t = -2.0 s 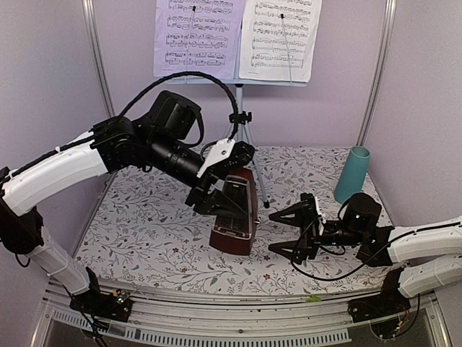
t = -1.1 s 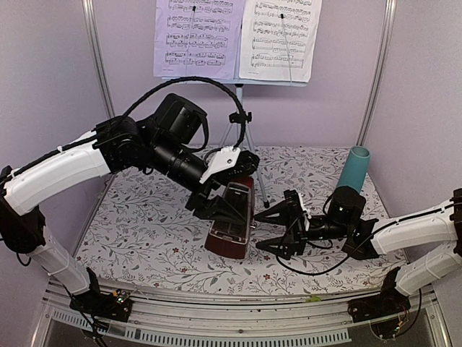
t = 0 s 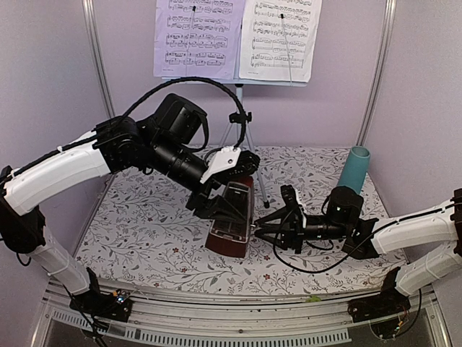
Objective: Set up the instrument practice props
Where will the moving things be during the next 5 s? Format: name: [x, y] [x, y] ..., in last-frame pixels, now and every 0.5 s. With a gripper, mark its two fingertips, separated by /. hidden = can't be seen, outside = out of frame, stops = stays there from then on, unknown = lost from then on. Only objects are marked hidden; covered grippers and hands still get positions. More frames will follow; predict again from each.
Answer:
red-brown metronome: [232, 218] [232, 217] [232, 217] [234, 215] [237, 212] [235, 206] [232, 205] [225, 207] [224, 208] [229, 203] [231, 199]
robot's left gripper: [252, 193]/[245, 220] [251, 194]/[244, 220] [252, 192]/[245, 219] [249, 192]/[243, 220] [255, 205]/[253, 236] [253, 201]/[254, 232] [247, 188]/[251, 220] [238, 184]/[239, 209] [240, 176]/[242, 189] [244, 168]/[245, 176] [244, 165]/[246, 172]
robot's right gripper: [256, 233]/[256, 224] [253, 225]/[254, 222] [254, 225]/[254, 222] [253, 221]/[253, 221] [252, 210]/[252, 210] [253, 200]/[253, 200] [254, 194]/[254, 197] [260, 204]/[263, 198] [260, 219]/[268, 204] [256, 223]/[265, 205] [252, 229]/[262, 209]

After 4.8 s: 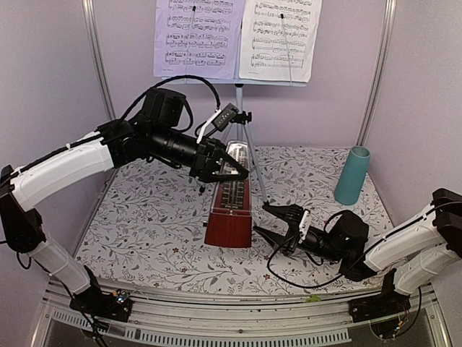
robot's right gripper: [253, 227]/[263, 208] [252, 227]/[263, 208] [251, 224]/[262, 206] [252, 221]/[263, 204] [250, 220]/[263, 202] [253, 217]/[262, 204] [255, 215]/[263, 205] [253, 218]/[259, 208] [251, 219]/[258, 208] stops

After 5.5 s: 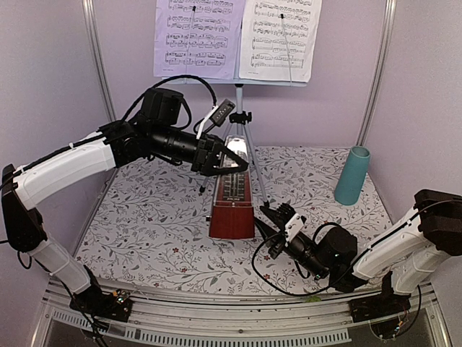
red-brown metronome: [233, 192] [233, 193] [233, 193] [230, 199] [229, 201] [228, 203] [227, 204] [227, 205] [226, 206] [225, 207] [221, 209]
robot's left gripper: [242, 160]/[246, 166] [242, 160]/[246, 166] [242, 161]/[246, 167] [239, 169]/[244, 172] [239, 171]/[244, 174] [239, 173]/[243, 175] [239, 175]/[243, 177] [239, 175]/[243, 177] [239, 176]/[243, 178] [239, 177]/[243, 178] [239, 180]/[241, 182]
robot's right gripper: [252, 217]/[260, 208] [252, 217]/[258, 210] [251, 217]/[258, 211] [247, 225]/[257, 215] [248, 230]/[257, 219] [246, 232]/[257, 219] [243, 235]/[255, 221] [244, 231]/[253, 221] [242, 236]/[247, 228] [241, 233]/[244, 229] [239, 237]/[239, 237]

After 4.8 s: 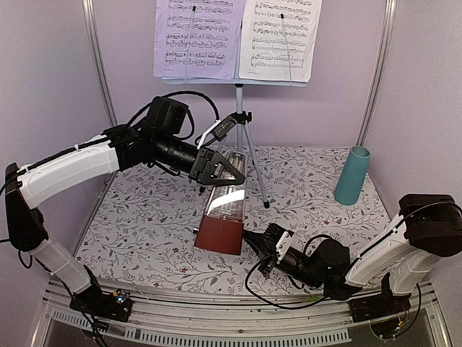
red-brown metronome: [224, 207] [218, 212] [220, 208] [222, 211] [224, 217] [229, 222] [234, 225] [239, 229] [243, 233] stops
robot's left gripper: [239, 177]/[243, 179] [235, 179]/[235, 188] [238, 177]/[237, 202] [238, 182]/[238, 214] [239, 198]/[240, 231] [228, 214]/[233, 240] [227, 197]/[241, 213] [236, 199]/[253, 210] [240, 203]/[260, 217] [228, 186]/[255, 201] [203, 180]/[222, 186]
robot's right gripper: [240, 234]/[240, 233] [237, 234]/[237, 234] [241, 222]/[241, 222] [245, 212]/[245, 212] [242, 213]/[242, 214] [240, 210]/[244, 219] [263, 195]/[277, 193] [276, 174]/[301, 169] [278, 173]/[302, 168] [278, 181]/[300, 176] [248, 228]/[270, 212]

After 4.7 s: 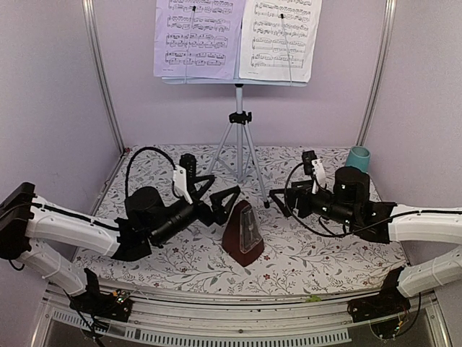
robot's left gripper: [214, 177]/[239, 189] [206, 187]/[223, 191] [222, 194]/[236, 197] [227, 197]/[240, 198] [229, 199]/[241, 200] stops
robot's right gripper: [270, 193]/[291, 186] [244, 233]/[265, 215] [241, 236]/[259, 221] [239, 226]/[252, 216] [239, 226]/[252, 215] [237, 225]/[250, 214] [237, 227]/[250, 215] [236, 223]/[249, 211] [235, 224]/[247, 213] [234, 229]/[248, 213] [238, 230]/[249, 217]

